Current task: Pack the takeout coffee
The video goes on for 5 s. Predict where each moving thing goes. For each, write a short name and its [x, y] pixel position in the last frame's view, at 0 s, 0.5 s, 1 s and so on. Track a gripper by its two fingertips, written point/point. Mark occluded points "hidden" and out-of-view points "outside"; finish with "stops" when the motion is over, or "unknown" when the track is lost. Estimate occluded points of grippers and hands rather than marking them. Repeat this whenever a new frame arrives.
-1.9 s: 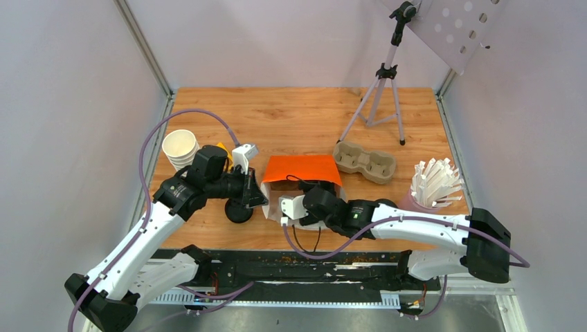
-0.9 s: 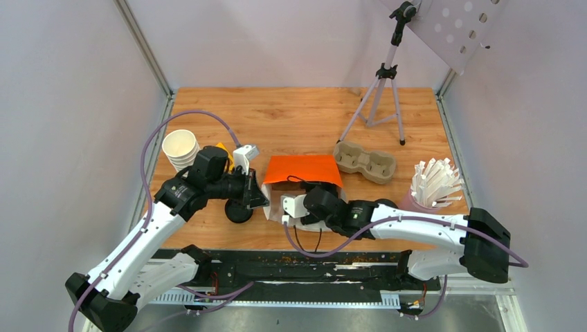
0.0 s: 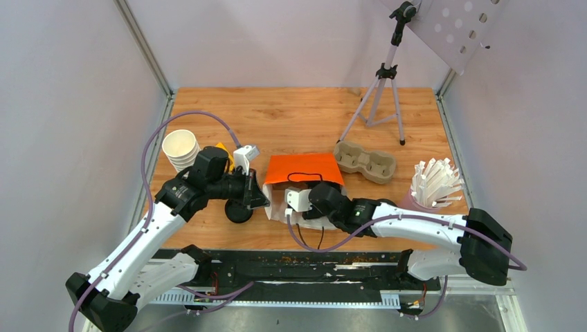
robot's right gripper: [322, 196]/[325, 174] [322, 194]/[325, 173] [322, 193]/[325, 172] [322, 193]/[326, 171] [322, 198]/[325, 171] [322, 202]/[325, 174] [319, 207]/[321, 180] [316, 203]/[326, 172] [344, 171]/[376, 154] [366, 182]/[399, 185] [367, 203]/[398, 211]

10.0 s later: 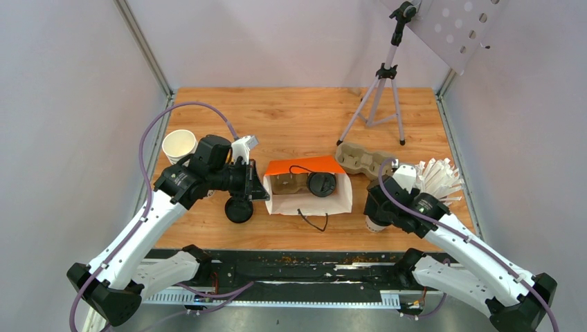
coffee cup with black lid: [379, 215] [378, 205] [375, 184] [361, 186] [322, 184] [299, 189] [291, 186] stops
robot's right gripper: [371, 206]/[397, 212] [369, 195]/[395, 199] [373, 178]/[400, 176] [362, 186]/[384, 177] [322, 189]/[338, 168] [297, 201]/[303, 171] [295, 202]/[293, 175] [293, 202]/[289, 178] [293, 199]/[288, 176] stops

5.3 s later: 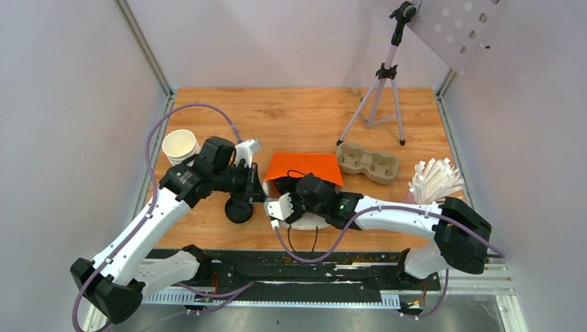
robot's right gripper: [293, 195]/[288, 173] [291, 193]/[287, 171] [289, 191]/[286, 169] [290, 191]/[287, 169] [290, 190]/[287, 168] [287, 188]/[286, 166] [287, 188]/[287, 163] [290, 191]/[290, 164] [292, 191]/[292, 171] [290, 183]/[290, 180] [286, 182]/[286, 180]

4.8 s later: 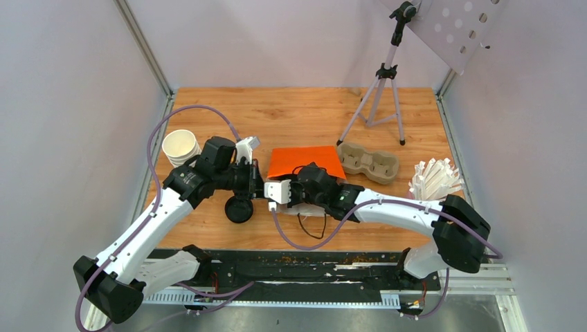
orange paper bag: [306, 180] [305, 179] [303, 178] [302, 178] [303, 176] [306, 180] [309, 176] [306, 172] [296, 169] stops
robot's left gripper: [271, 196]/[271, 196] [272, 195]/[272, 195] [270, 194]/[270, 194] [270, 195]/[270, 195] [271, 194]/[271, 194] [276, 188]/[276, 188] [279, 184]/[279, 184] [278, 182]/[278, 182] [274, 177]/[274, 177] [268, 179]/[271, 177] [253, 157]/[273, 151]
robot's right gripper: [287, 182]/[287, 181] [285, 180]/[285, 179] [284, 178]/[284, 177] [283, 177]/[283, 176] [284, 178]/[284, 176] [295, 186]/[295, 182] [299, 186]/[299, 180] [299, 176]/[301, 168] [312, 159]/[319, 150] [324, 153]/[341, 142] [356, 164]/[379, 162]

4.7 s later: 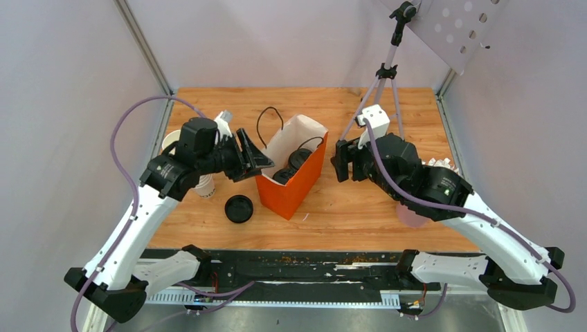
white wrapped straw: [431, 182] hidden hidden hidden [427, 183] [435, 169] [417, 145] [364, 135] [321, 133] [303, 147] hidden
robot's left gripper: [261, 170]/[273, 162] [246, 161]/[268, 159] [244, 177]/[265, 177] [242, 176]/[264, 178] [242, 175]/[264, 177] [244, 174]/[265, 175] stops
robot's right gripper: [334, 158]/[357, 150] [390, 176]/[410, 180] [412, 199]/[429, 206] [431, 205]/[442, 210] [437, 197]/[438, 197] [459, 158]/[459, 159] [446, 146]/[446, 147] [389, 123]/[390, 123] [345, 124]/[346, 124] [313, 128]/[323, 128] [374, 140]/[387, 144]

